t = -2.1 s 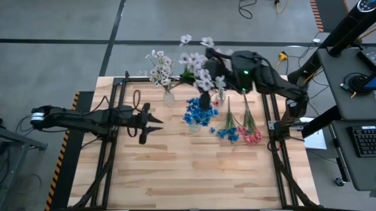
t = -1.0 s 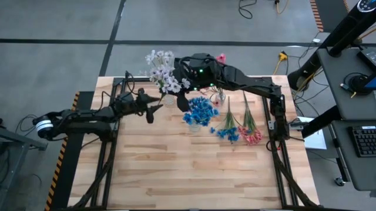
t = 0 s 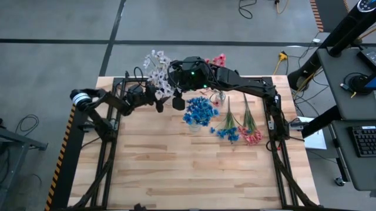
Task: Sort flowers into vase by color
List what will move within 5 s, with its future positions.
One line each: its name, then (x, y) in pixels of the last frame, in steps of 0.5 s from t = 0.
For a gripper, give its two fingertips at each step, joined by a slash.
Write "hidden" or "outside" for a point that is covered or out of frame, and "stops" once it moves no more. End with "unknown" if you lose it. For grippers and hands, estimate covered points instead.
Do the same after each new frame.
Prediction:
robot's right gripper: (161, 89)/(161, 89) (161, 90)/(161, 89) (162, 89)/(162, 88) (162, 84)/(162, 83) (161, 82)/(161, 82) (162, 81)/(162, 80) (163, 79)/(163, 79) (163, 80)/(164, 79) stops

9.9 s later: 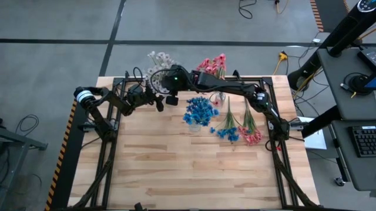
robot's left gripper: (168, 89)/(169, 93) (167, 89)/(169, 93) (166, 87)/(170, 94) (159, 87)/(164, 94) (156, 95)/(160, 103) (159, 105)/(162, 112) (158, 120)/(159, 128) (157, 117)/(159, 125) (166, 120)/(166, 129) (181, 123)/(183, 133) (184, 124)/(188, 134)
robot's right gripper: (163, 88)/(164, 84) (164, 89)/(166, 82) (166, 88)/(168, 80) (169, 86)/(171, 78) (180, 80)/(182, 70) (219, 103)/(223, 96) (229, 121)/(234, 115) (230, 120)/(235, 116) (221, 122)/(226, 117) (216, 124)/(220, 118) (211, 127)/(215, 120)

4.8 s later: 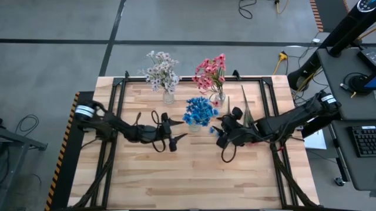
robot's left gripper: (184, 123)/(187, 133) (186, 125)/(190, 135) (185, 120)/(191, 134) (189, 118)/(196, 131) (192, 116)/(199, 129) (193, 115)/(199, 126) stops
robot's right gripper: (213, 125)/(216, 119) (211, 127)/(214, 120) (211, 127)/(214, 120) (213, 125)/(216, 118) (213, 124)/(217, 117) (213, 124)/(217, 117) (213, 124)/(217, 117) (215, 121)/(219, 114) (212, 122)/(215, 113) (197, 123)/(201, 114) (192, 120)/(196, 112)

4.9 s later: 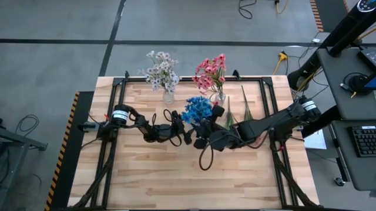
robot's right gripper: (192, 122)/(196, 113) (194, 116)/(195, 115) (192, 114)/(192, 114) (193, 112)/(193, 112) (192, 114)/(192, 114) (192, 112)/(193, 110) (195, 120)/(199, 112) (210, 131)/(214, 123) (206, 126)/(210, 119) (195, 117)/(199, 110) (192, 114)/(196, 107)

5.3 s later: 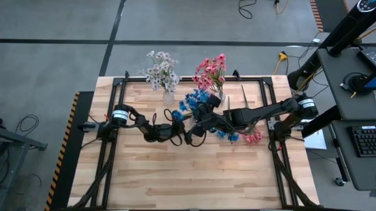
robot's right gripper: (193, 112)/(195, 107) (194, 111)/(194, 110) (194, 112)/(194, 112) (193, 114)/(193, 114) (193, 115)/(195, 111) (195, 120)/(199, 113) (198, 125)/(201, 117) stops

